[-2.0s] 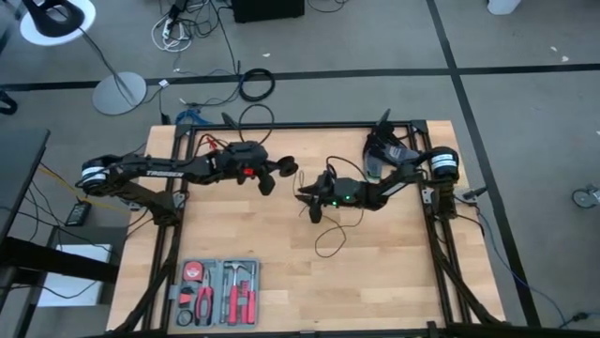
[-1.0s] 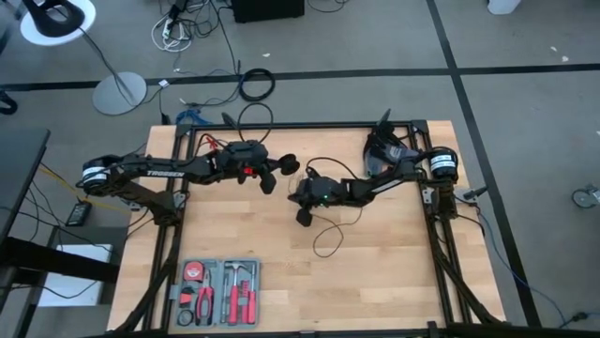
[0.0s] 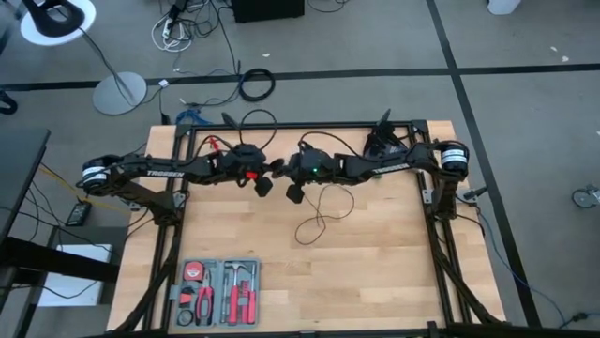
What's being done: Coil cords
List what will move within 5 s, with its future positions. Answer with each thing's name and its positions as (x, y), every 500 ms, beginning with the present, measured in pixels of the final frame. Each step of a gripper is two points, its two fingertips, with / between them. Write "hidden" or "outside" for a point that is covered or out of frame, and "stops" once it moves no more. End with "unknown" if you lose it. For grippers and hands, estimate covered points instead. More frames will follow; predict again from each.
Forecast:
black spool: (278, 168) (282, 171) (286, 174) (286, 172) (283, 165) (279, 154) (278, 154) (278, 155) (279, 156) (284, 162) (282, 162)
robot's left gripper: (272, 167)/(272, 167) (278, 173)/(278, 173) (280, 172)/(280, 172) (279, 171)/(279, 171) (277, 163)/(277, 163) (272, 152)/(272, 152) (272, 153)/(272, 153) (271, 155)/(271, 155) (272, 155)/(272, 155) (277, 159)/(277, 159) (276, 162)/(276, 162)
robot's right gripper: (282, 172)/(282, 172) (296, 175)/(296, 174) (298, 180)/(298, 178) (297, 188)/(298, 186) (311, 199)/(311, 199) (327, 215)/(327, 215) (322, 213)/(324, 210) (309, 214)/(313, 210) (334, 201)/(337, 198) (331, 180)/(333, 178) (301, 185)/(303, 181)

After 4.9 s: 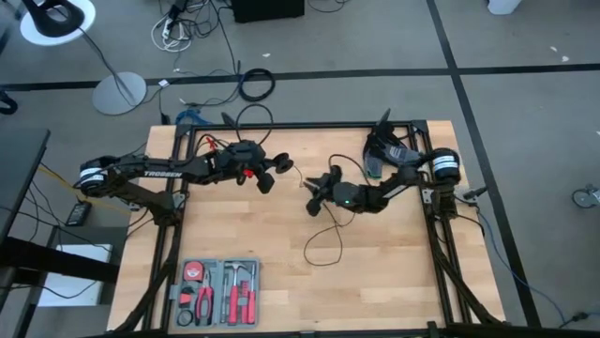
black spool: (282, 162) (283, 161) (285, 160) (286, 159) (288, 159) (288, 165) (287, 172) stops
robot's left gripper: (276, 162)/(276, 162) (276, 161)/(276, 161) (277, 160)/(277, 160) (280, 158)/(280, 158) (280, 158)/(280, 158) (283, 162)/(283, 162) (279, 172)/(279, 172) stops
robot's right gripper: (304, 182)/(307, 178) (300, 186)/(306, 179) (300, 187)/(306, 179) (300, 182)/(304, 177) (301, 179)/(301, 178) (279, 183)/(279, 183) (286, 175)/(286, 175) (302, 178)/(305, 175) (309, 190)/(313, 185) (308, 192)/(312, 187) (311, 191)/(311, 191)

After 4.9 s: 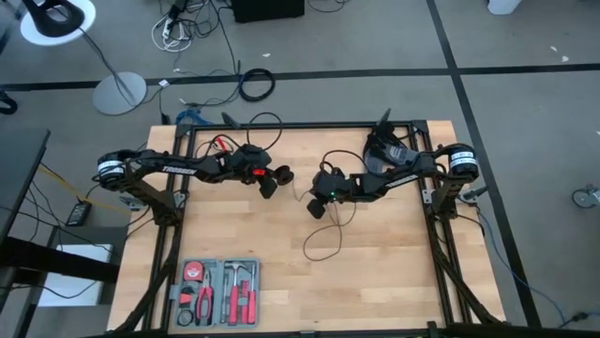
black spool: (283, 176) (287, 172) (292, 169) (294, 170) (296, 174) (297, 171) (294, 170) (290, 169) (288, 173) (285, 180) (283, 185)
robot's left gripper: (277, 174)/(277, 174) (281, 172)/(281, 172) (288, 166)/(288, 166) (288, 171)/(288, 171) (286, 177)/(286, 177) (291, 170)/(291, 170) (288, 169)/(288, 169) (283, 171)/(283, 171) (281, 175)/(281, 175) (278, 183)/(278, 183) (276, 184)/(276, 184)
robot's right gripper: (310, 191)/(310, 191) (311, 192)/(311, 192) (299, 186)/(299, 186) (289, 173)/(289, 173) (303, 163)/(303, 163) (310, 181)/(310, 181) (287, 182)/(287, 182) (285, 172)/(285, 172) (288, 164)/(289, 164) (297, 168)/(298, 167) (306, 181)/(308, 177)

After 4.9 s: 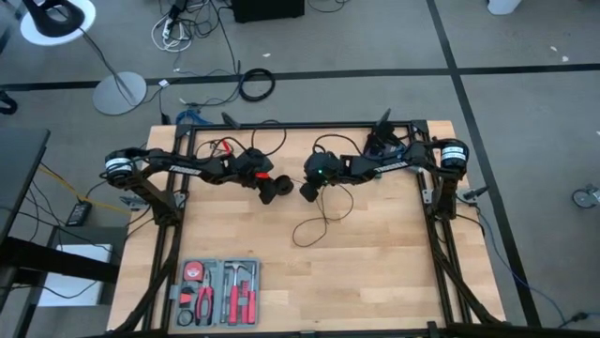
black spool: (283, 185) (283, 184) (283, 184) (283, 184) (284, 184) (287, 185) (292, 183) (294, 173) (288, 177) (283, 182) (279, 186)
thin black cord: (321, 210) (320, 210) (320, 210) (320, 210) (320, 210) (321, 209) (322, 207) (318, 206) (313, 201) stops
robot's left gripper: (277, 184)/(277, 184) (276, 184)/(276, 184) (276, 183)/(276, 183) (276, 183)/(276, 183) (277, 183)/(277, 183) (277, 182)/(277, 182) (286, 183)/(286, 183) (290, 169)/(290, 169) (282, 177)/(282, 177) (274, 186)/(274, 186) (272, 190)/(272, 190)
robot's right gripper: (304, 179)/(307, 175) (327, 168)/(329, 166) (329, 180)/(330, 180) (309, 189)/(312, 185) (309, 194)/(312, 189) (313, 191)/(313, 191) (315, 189)/(315, 189) (289, 189)/(289, 189) (282, 176)/(282, 176) (293, 177)/(293, 177) (305, 189)/(306, 189)

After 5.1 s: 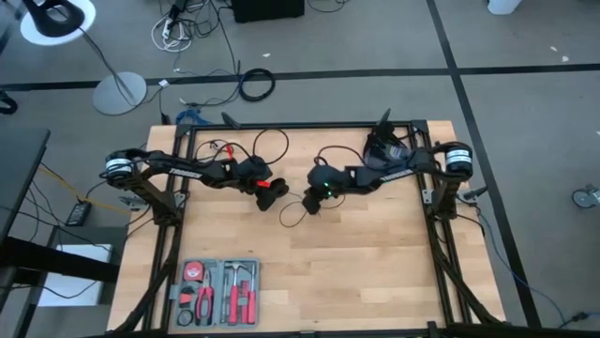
black spool: (278, 187) (279, 187) (279, 187) (279, 187) (282, 183) (285, 176) (289, 169) (284, 176) stops
robot's left gripper: (272, 190)/(272, 190) (273, 189)/(273, 189) (274, 189)/(274, 189) (273, 189)/(273, 189) (275, 192)/(275, 192) (293, 178)/(293, 178) (287, 178)/(287, 178) (276, 180)/(276, 180) stops
robot's right gripper: (305, 193)/(305, 193) (307, 196)/(309, 194) (297, 204)/(301, 196) (299, 195)/(299, 194) (307, 176)/(307, 176) (302, 192)/(302, 192) (288, 181)/(288, 180) (287, 186)/(289, 183) (301, 189)/(303, 186) (317, 193)/(319, 191) (313, 180)/(314, 178)

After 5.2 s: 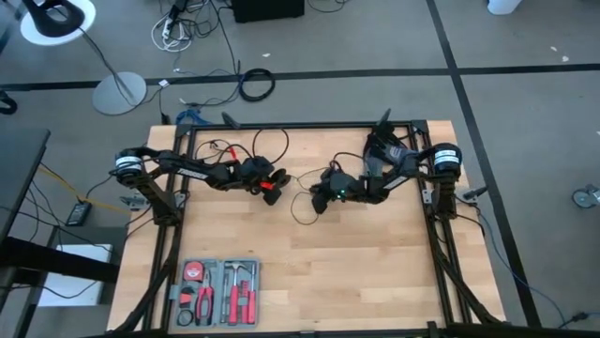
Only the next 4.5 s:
black spool: (281, 177) (281, 177) (281, 177) (283, 178) (288, 179) (295, 178) (296, 175) (291, 173) (285, 173) (285, 174)
robot's left gripper: (275, 181)/(275, 181) (275, 181)/(275, 181) (275, 181)/(275, 181) (276, 182)/(276, 182) (281, 181)/(281, 181) (294, 183)/(294, 183) (292, 176)/(292, 176) (285, 176)/(285, 176) stops
robot's right gripper: (310, 189)/(312, 187) (307, 199)/(309, 196) (307, 203)/(310, 199) (304, 196)/(306, 192) (305, 204)/(305, 204) (305, 201)/(305, 201) (289, 197)/(289, 197) (305, 189)/(305, 189) (324, 195)/(324, 195) (308, 197)/(308, 196)

